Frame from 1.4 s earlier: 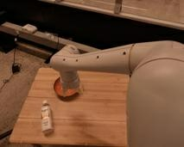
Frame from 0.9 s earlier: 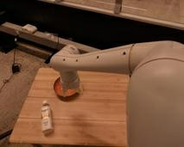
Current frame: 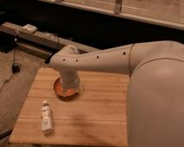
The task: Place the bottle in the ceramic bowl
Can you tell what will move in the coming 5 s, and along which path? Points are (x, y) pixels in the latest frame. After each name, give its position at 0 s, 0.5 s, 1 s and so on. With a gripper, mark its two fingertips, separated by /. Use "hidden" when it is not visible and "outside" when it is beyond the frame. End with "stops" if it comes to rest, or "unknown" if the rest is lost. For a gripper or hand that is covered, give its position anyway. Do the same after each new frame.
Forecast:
white labeled plastic bottle: (47, 118) (47, 118) (47, 118) (47, 118) (47, 118) (47, 118) (46, 118) (46, 118) (46, 119) (44, 116) (42, 106)
robot's right gripper: (65, 97)/(82, 95) (65, 97)/(83, 95) (65, 97)/(83, 95) (53, 102)/(71, 99) (30, 118)/(50, 110) (27, 121)/(45, 113) (31, 116)/(49, 109) (33, 117)/(51, 110) (36, 118)/(51, 111) (42, 114)/(46, 112) (39, 103)/(40, 102)

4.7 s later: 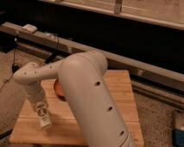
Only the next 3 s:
white labeled plastic bottle: (43, 114) (41, 100) (48, 84) (55, 82) (63, 80) (64, 78) (66, 81)
robot's right gripper: (42, 110)/(43, 110) (40, 96)/(41, 96) (47, 83)/(48, 83) (55, 78)/(57, 78) (59, 79)/(69, 78) (56, 76)/(73, 74) (56, 76)/(73, 74)

